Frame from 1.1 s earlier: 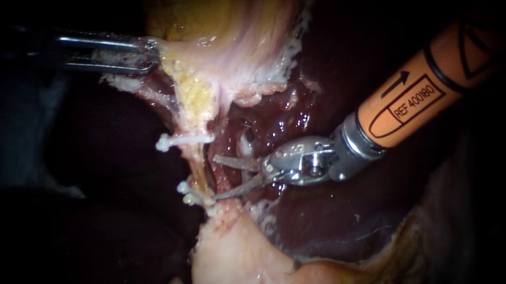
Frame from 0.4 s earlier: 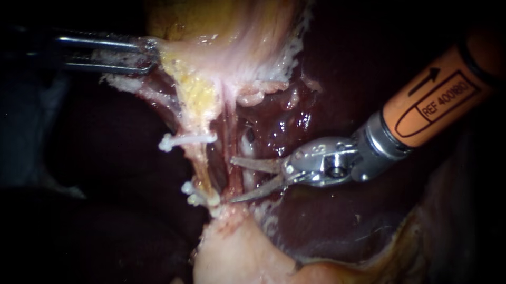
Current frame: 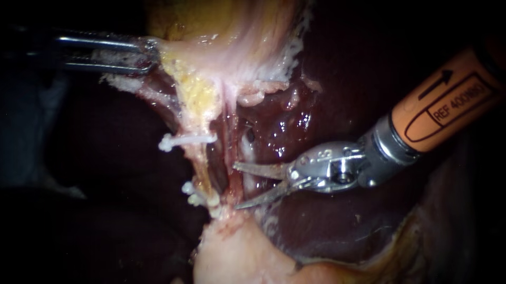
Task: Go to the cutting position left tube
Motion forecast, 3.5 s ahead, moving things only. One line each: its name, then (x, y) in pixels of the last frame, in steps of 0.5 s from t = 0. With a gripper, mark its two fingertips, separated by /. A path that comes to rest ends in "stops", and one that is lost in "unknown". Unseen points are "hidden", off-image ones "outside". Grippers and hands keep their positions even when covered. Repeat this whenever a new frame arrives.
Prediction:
pale duct with white clips: (199, 162) (199, 162) (199, 162) (199, 162) (198, 162) (193, 169) (188, 176) (185, 180)
right gripper: (234, 166)/(234, 207) (217, 162)/(214, 204) (217, 152)/(215, 191) (204, 150)/(202, 189) (170, 155)/(168, 195) (157, 161)/(153, 202) (143, 167)/(138, 209) (135, 170)/(130, 214)

